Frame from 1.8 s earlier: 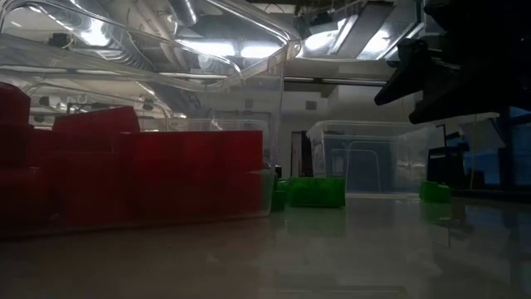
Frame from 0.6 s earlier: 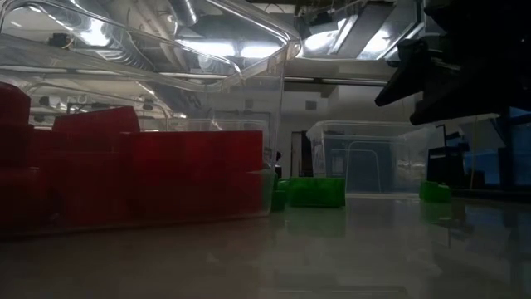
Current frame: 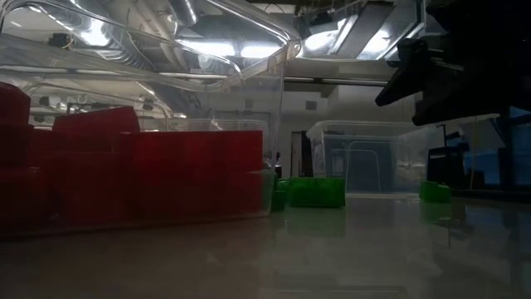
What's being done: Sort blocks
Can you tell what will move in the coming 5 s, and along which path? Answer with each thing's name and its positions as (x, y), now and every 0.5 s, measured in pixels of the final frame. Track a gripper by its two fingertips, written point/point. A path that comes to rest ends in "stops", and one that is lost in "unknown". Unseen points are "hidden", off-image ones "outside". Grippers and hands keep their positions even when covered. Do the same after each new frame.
red block: hidden (183, 5) (187, 37) (185, 27) (212, 31) (229, 27) (222, 13) (174, 66) (139, 128) (131, 135) (131, 135)
robot's left gripper: outside outside (180, 45)/(187, 43) (162, 34)/(166, 17) (206, 54)/(215, 40) (239, 45)/(253, 31) (219, 27)/(230, 4) (189, 18)/outside (165, 0)/outside (122, 21)/outside (130, 35)/(138, 11)
robot's right gripper: (413, 121)/(378, 102) (414, 121)/(378, 102) (412, 121)/(377, 101) (403, 116)/(373, 96) (353, 22)/(332, 24) outside (221, 7)/(218, 8) outside outside (366, 96)/(337, 88) (342, 156)/(322, 146)

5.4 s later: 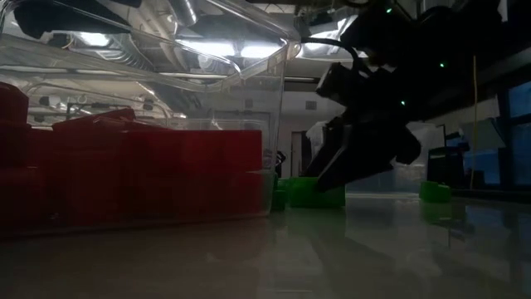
green block: (317, 192) (317, 192) (317, 192) (317, 192) (320, 187) (332, 143) (344, 105) (353, 119) (350, 181) (344, 184) (344, 184)
robot's right gripper: (317, 194)/(307, 181) (315, 187)/(302, 174) (329, 206)/(317, 189) (317, 208)/(308, 193) (315, 202)/(309, 193) (330, 161)/(323, 153) (342, 78)/(340, 73) (353, 98)/(355, 89) (344, 90)/(344, 82) (338, 121)/(326, 115) (290, 171)/(291, 166)

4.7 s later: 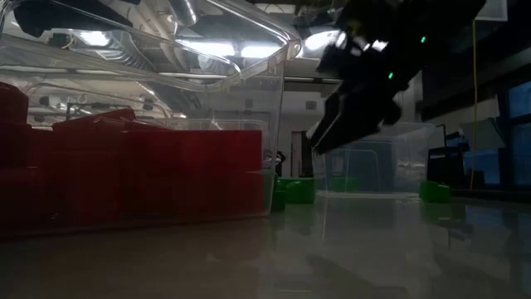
green block: (296, 191) (296, 191) (296, 191) (319, 147) (343, 103) (368, 108) (365, 156) (363, 185) stops
robot's right gripper: (316, 147)/(310, 141) (280, 184)/(285, 178) (280, 202)/(283, 195) (288, 189)/(288, 182) (325, 91)/(325, 87) (360, 98)/(363, 90) (375, 107)/(376, 99) (427, 113)/(416, 107) (454, 167)/(426, 153) (446, 200)/(417, 182) (434, 204)/(400, 189)

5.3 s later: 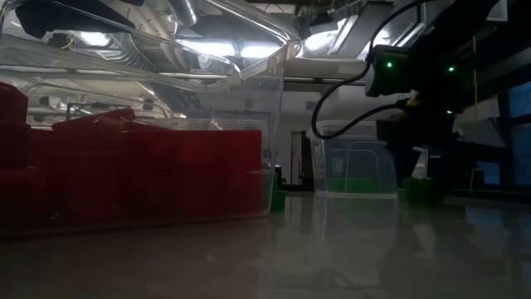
red block: (131, 135) (131, 135) (131, 135) (131, 135) (131, 135) (131, 135) (131, 135) (131, 135) (118, 134) (96, 133) (94, 133)
clear bin of red blocks: (134, 116) (134, 116) (134, 116) (134, 116) (134, 116) (134, 116) (134, 116) (134, 116) (126, 116) (113, 115) (111, 115)
green block: (421, 190) (423, 184) (419, 164) (361, 99) (348, 128) (354, 176) (355, 185) stops
robot's left gripper: (137, 28)/(145, 2) (137, 28)/(145, 2) (137, 28)/(145, 2) (137, 28)/(145, 2) (137, 29)/(145, 2) (139, 32)/(148, 6) (140, 36)/(149, 11) (136, 44)/(146, 14) (130, 39)/(137, 5) (116, 32)/outside (116, 31)/outside
robot's right gripper: (433, 204)/(402, 190) (434, 204)/(418, 199) (424, 178)/(412, 176) (351, 92)/(348, 86) (337, 115)/(334, 107) (339, 97)/(328, 83) (319, 98)/(296, 88) (298, 146)/(274, 127) (263, 159)/(254, 144) (227, 156)/(226, 143) (233, 197)/(239, 184)

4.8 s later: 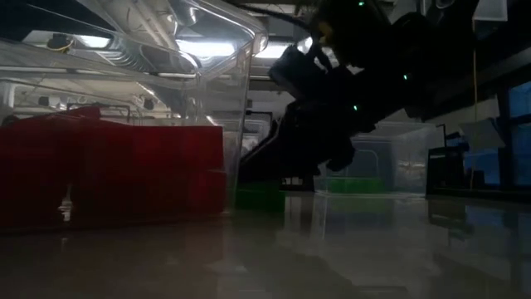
green block: (261, 194) (260, 194) (267, 180) (306, 123) (339, 91) (353, 105) (362, 163) (369, 183) stops
green block: hidden hidden hidden hidden (239, 187) (239, 187) (239, 187) (239, 187) (239, 187) (239, 187) (244, 169)
robot's left gripper: (116, 31)/outside (119, 32)/outside (119, 32)/outside (121, 33)/outside (123, 34)/outside (123, 35)/outside (127, 37)/(132, 3) stops
robot's right gripper: (230, 174)/(234, 164) (239, 206)/(244, 191) (248, 201)/(249, 192) (299, 129)/(296, 121) (336, 94)/(336, 88) (352, 110)/(353, 105) (353, 116)/(355, 106) (323, 88)/(318, 81) (261, 136)/(264, 125) (228, 183)/(243, 173) (213, 196)/(227, 186)

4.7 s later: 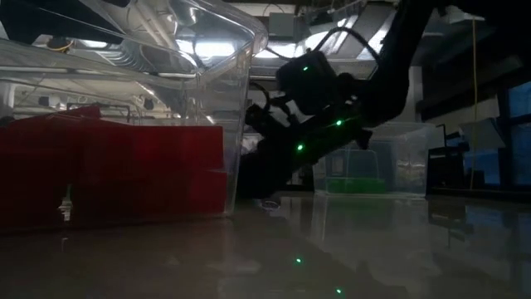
red block: (94, 133) (94, 133) (94, 133) (94, 133) (94, 133) (94, 133) (99, 129) (140, 131) (197, 142) (199, 147) (199, 147)
clear bin of red blocks: (111, 115) (111, 115) (111, 115) (111, 115) (111, 115) (111, 115) (114, 105) (141, 100) (180, 110) (183, 120) (183, 120)
green block: (239, 187) (248, 157) (257, 128) (282, 108) (331, 103) (371, 157) (376, 180) stops
robot's left gripper: (126, 38)/(130, 5) (126, 38)/(130, 5) (124, 38)/(128, 4) (137, 42)/(143, 14) (162, 42)/(169, 23) (148, 45)/(151, 25) (175, 75)/(182, 60) (228, 111)/(243, 109) (253, 70)/(267, 59) outside (60, 25)/outside
robot's right gripper: (215, 190)/(233, 178) (215, 196)/(224, 190) (229, 174)/(233, 167) (282, 74)/(284, 70) (343, 75)/(346, 68) (355, 111)/(356, 99) (347, 82)/(343, 70) (345, 74)/(337, 61) (349, 78)/(340, 64) (355, 92)/(344, 78) (360, 103)/(350, 91)

